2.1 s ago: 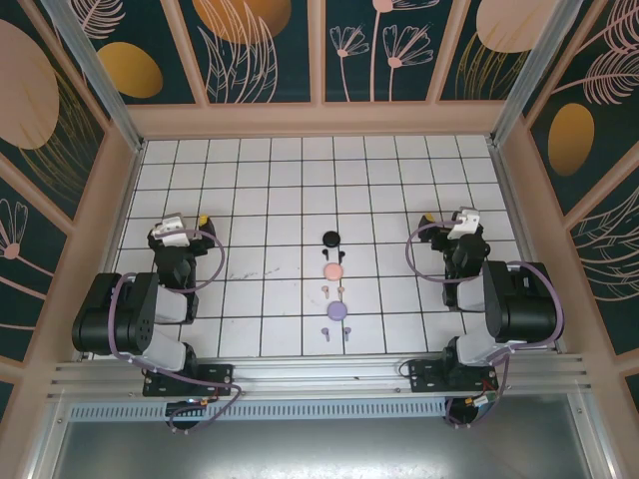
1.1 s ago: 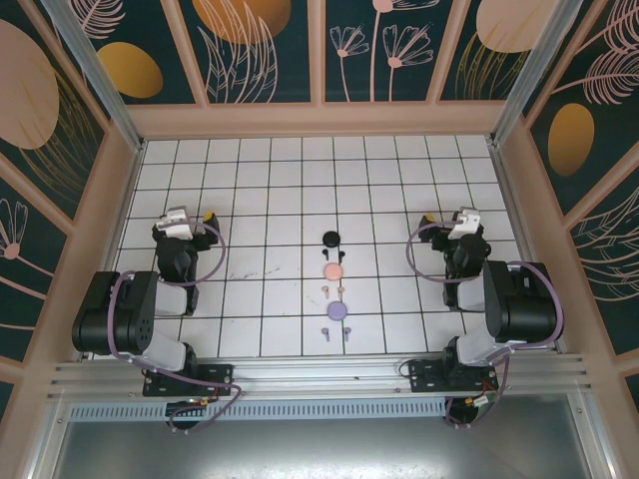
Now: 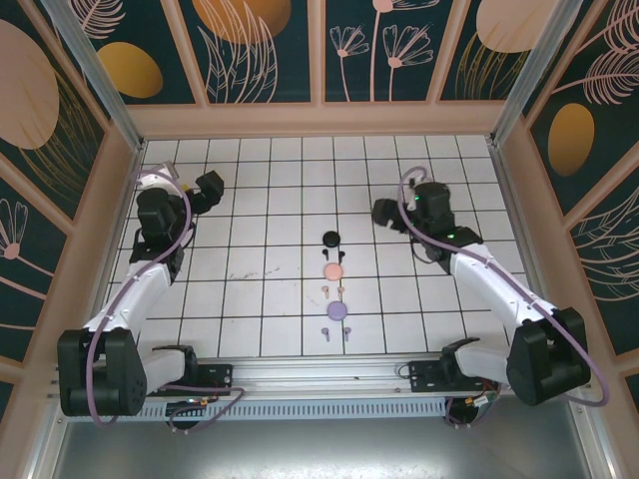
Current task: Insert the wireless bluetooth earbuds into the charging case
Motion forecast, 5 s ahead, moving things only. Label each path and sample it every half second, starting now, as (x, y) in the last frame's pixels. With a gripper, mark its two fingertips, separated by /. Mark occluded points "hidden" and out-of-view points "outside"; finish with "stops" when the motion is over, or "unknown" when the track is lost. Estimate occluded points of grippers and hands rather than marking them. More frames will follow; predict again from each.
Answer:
purple charging case: (337, 310) (337, 310) (337, 310) (337, 310) (337, 310) hidden hidden hidden hidden (287, 196) (281, 196)
robot's left gripper: (187, 185)/(214, 173) (221, 216)/(243, 204) (226, 229)/(247, 215) (226, 230)/(248, 216) (227, 229)/(248, 215) (227, 228)/(248, 214) (227, 228)/(249, 215) (227, 226)/(249, 212) (229, 226)/(248, 211) (241, 219)/(255, 209) (267, 212)/(276, 208)
robot's right gripper: (380, 206)/(409, 213) (335, 274)/(364, 275) (323, 306)/(354, 303) (327, 310)/(354, 305) (327, 309)/(352, 304) (327, 311)/(349, 306) (330, 311)/(347, 307) (315, 295)/(331, 291) (306, 207)/(321, 210) (282, 190)/(295, 197) (275, 189)/(286, 199)

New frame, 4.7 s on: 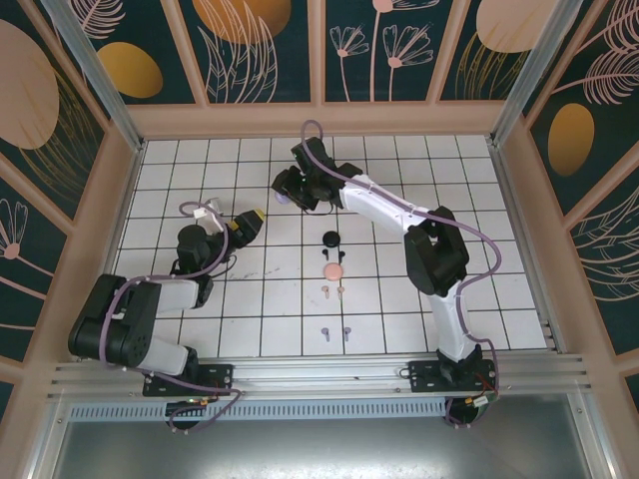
purple charging case: (283, 196) (280, 196) (279, 196) (279, 196) (280, 196) (285, 197) (292, 201) (297, 205) stops
robot's left gripper: (250, 219)/(261, 212) (272, 209)/(280, 206) (274, 202)/(280, 199) (275, 200)/(279, 198) (276, 200)/(279, 199) (279, 200)/(281, 200) (290, 206)/(291, 205) (293, 208)/(295, 208) (293, 208)/(295, 209) (291, 204)/(292, 205) (295, 209)/(296, 210)
robot's right gripper: (278, 188)/(290, 197) (274, 189)/(286, 199) (272, 189)/(283, 198) (271, 189)/(282, 199) (272, 190)/(283, 200) (290, 167)/(309, 186) (316, 196)/(336, 197) (306, 205)/(320, 201) (302, 202)/(315, 199) (308, 199)/(320, 198) (318, 199)/(327, 196)

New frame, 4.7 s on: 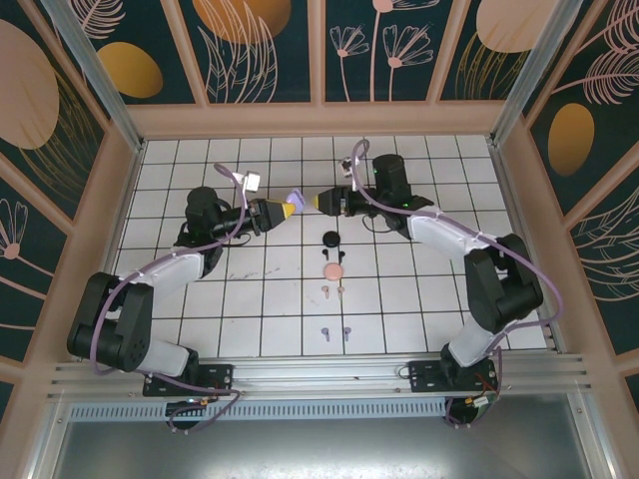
purple charging case: (296, 202) (300, 201) (305, 200) (306, 198) (306, 196) (306, 194) (308, 188) (314, 195) (315, 201) (310, 203) (309, 202)
robot's left gripper: (292, 206)/(293, 207) (298, 205)/(298, 206) (302, 204)/(302, 205) (303, 203)/(304, 204) (303, 201)/(304, 202) (304, 200)/(306, 202) (301, 192)/(310, 199) (287, 173)/(299, 183) (295, 195)/(301, 202) (304, 202)/(309, 208) (305, 204)/(308, 208)
robot's right gripper: (314, 201)/(324, 199) (318, 202)/(323, 199) (314, 202)/(319, 200) (314, 201)/(317, 199) (314, 198)/(314, 198) (315, 195)/(315, 195) (315, 187)/(315, 187) (326, 194)/(326, 194) (326, 202)/(326, 202) (318, 203)/(318, 203) (316, 200)/(316, 200)

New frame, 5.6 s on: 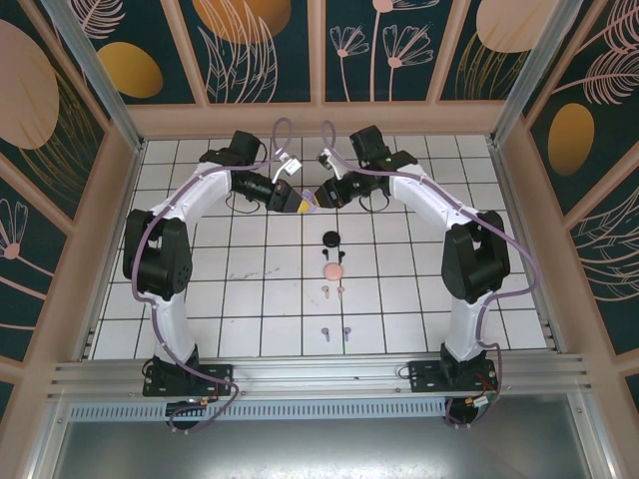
purple charging case: (309, 202) (305, 200) (275, 180) (243, 187) (231, 182) (230, 182) (230, 182) (232, 182) (233, 182) (241, 187) (251, 192)
robot's left gripper: (306, 205)/(308, 206) (303, 202)/(305, 204) (276, 186)/(280, 189) (242, 190)/(248, 191) (235, 185)/(240, 186) (234, 184)/(239, 186) (234, 185)/(240, 186) (235, 185)/(241, 186) (237, 186)/(243, 187) (238, 186)/(243, 188) (247, 190)/(252, 193)
robot's right gripper: (314, 201)/(317, 199) (336, 197)/(349, 193) (319, 253)/(335, 248) (314, 306)/(333, 301) (317, 328)/(334, 323) (318, 329)/(332, 326) (317, 330)/(329, 326) (318, 329)/(329, 327) (322, 330)/(331, 328) (324, 328)/(328, 328) (331, 248)/(334, 248)

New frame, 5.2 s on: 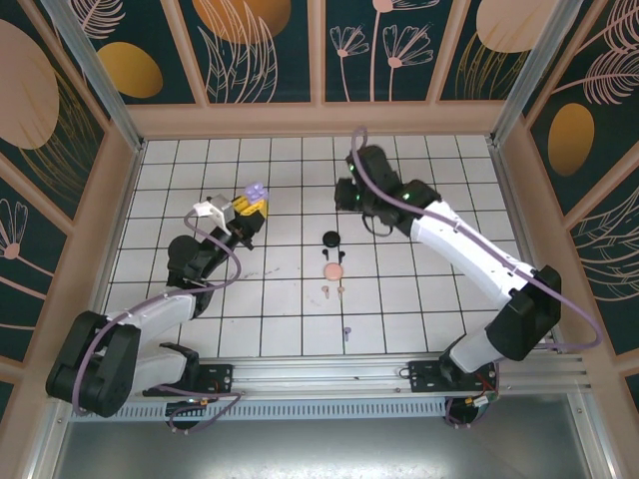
purple charging case: (256, 195) (278, 186) (285, 185) (289, 185) (288, 184) (288, 185) hidden hidden hidden hidden (280, 181)
robot's left gripper: (259, 197)/(263, 201) (281, 191)/(286, 195) (290, 185)/(295, 190) (292, 185)/(297, 191) (292, 185)/(296, 190) (293, 186)/(297, 192) (294, 190)/(299, 195) (296, 192)/(300, 197) (294, 185)/(298, 191) (292, 184)/(297, 189) (282, 184)/(287, 188)
robot's right gripper: (341, 193)/(345, 193) (316, 156)/(319, 155) (290, 174)/(293, 172) (289, 176)/(292, 174) (290, 174)/(292, 173) (290, 176)/(292, 175) (290, 182)/(292, 181) (289, 188)/(293, 185) (287, 177)/(309, 168) (305, 163)/(328, 160) (341, 260)/(363, 262)

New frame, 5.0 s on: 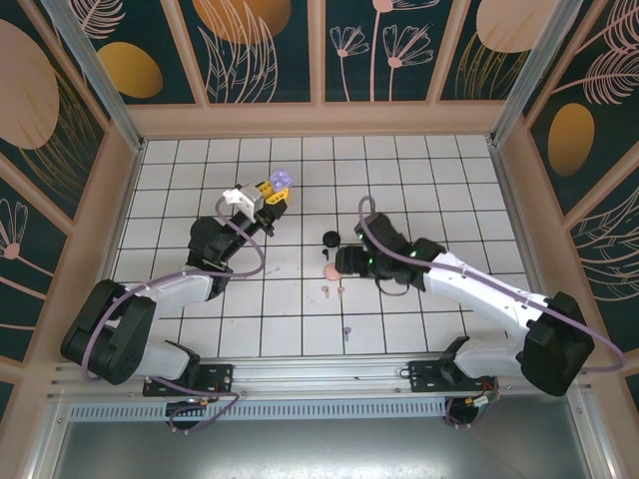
robot's right gripper: (341, 261)/(363, 264) (336, 314)/(356, 316) (340, 325)/(354, 326) (341, 326)/(354, 327) (343, 327)/(354, 328) (345, 328)/(351, 328) (337, 314)/(342, 314) (335, 212)/(339, 213) (316, 153)/(320, 154) (300, 158)/(305, 159) (295, 162)/(299, 162)

